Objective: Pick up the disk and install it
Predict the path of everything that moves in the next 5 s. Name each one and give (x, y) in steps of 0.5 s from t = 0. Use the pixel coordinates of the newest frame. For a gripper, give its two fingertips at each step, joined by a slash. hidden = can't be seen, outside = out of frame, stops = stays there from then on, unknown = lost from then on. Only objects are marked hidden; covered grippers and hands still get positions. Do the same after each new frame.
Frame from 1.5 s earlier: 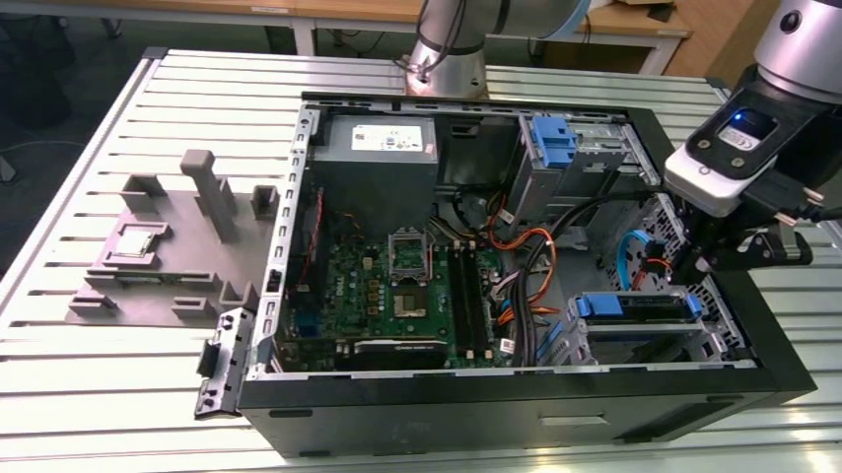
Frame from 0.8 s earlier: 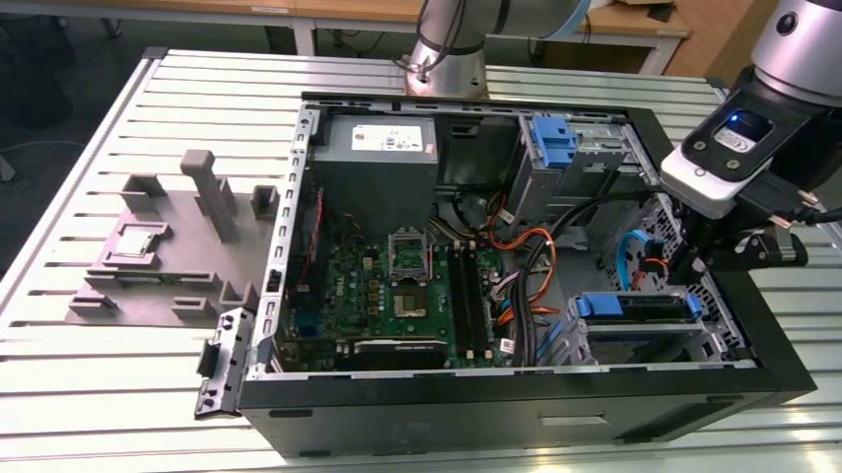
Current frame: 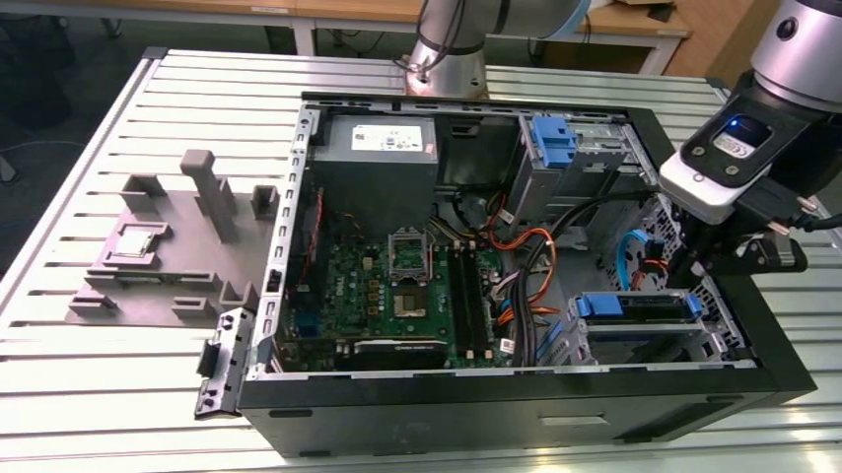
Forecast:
gripper: (684, 282)/(680, 276) (681, 283)/(677, 277) (676, 284)/(673, 278) (675, 287)/(671, 280) (674, 289)/(670, 282) (674, 292)/(671, 285) (673, 294)/(670, 287) (672, 295)/(669, 288) stops

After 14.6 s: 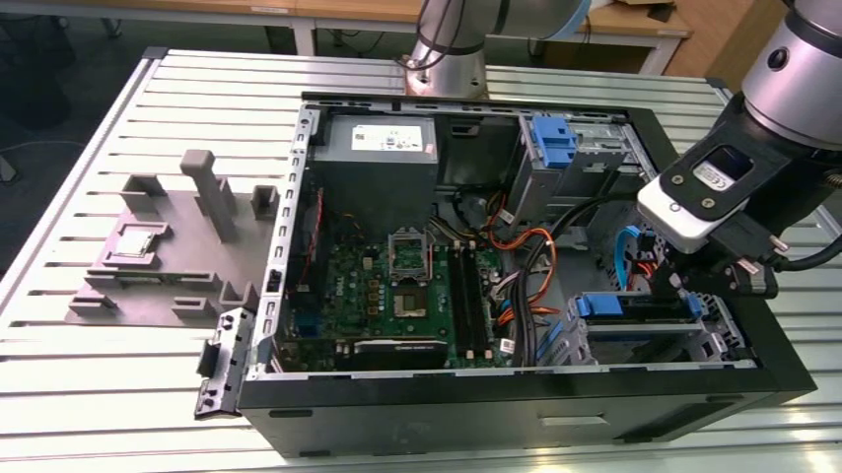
gripper: (662, 289)/(662, 289) (662, 289)/(662, 289) (662, 288)/(662, 288) (665, 284)/(665, 284) (669, 280)/(668, 280) (672, 276)/(672, 276) (675, 271)/(675, 271) (668, 271)/(668, 271) (662, 269)/(662, 269) (658, 257)/(658, 257) (655, 249)/(655, 248)

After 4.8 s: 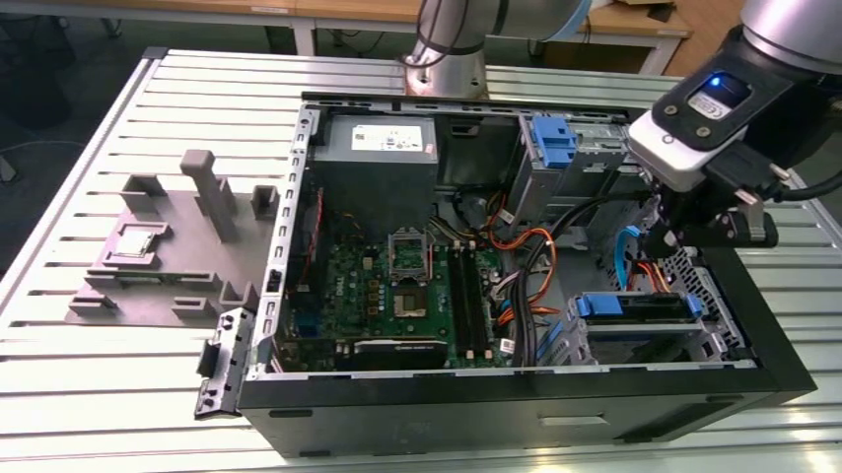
gripper: (656, 252)/(656, 252) (654, 245)/(654, 245) (653, 241)/(653, 241) (652, 236)/(652, 236) (650, 232)/(650, 232) (649, 231)/(649, 231) (651, 237)/(647, 228) (651, 246)/(643, 230) (649, 253)/(641, 237) (645, 253)/(641, 246) (644, 253)/(641, 248)

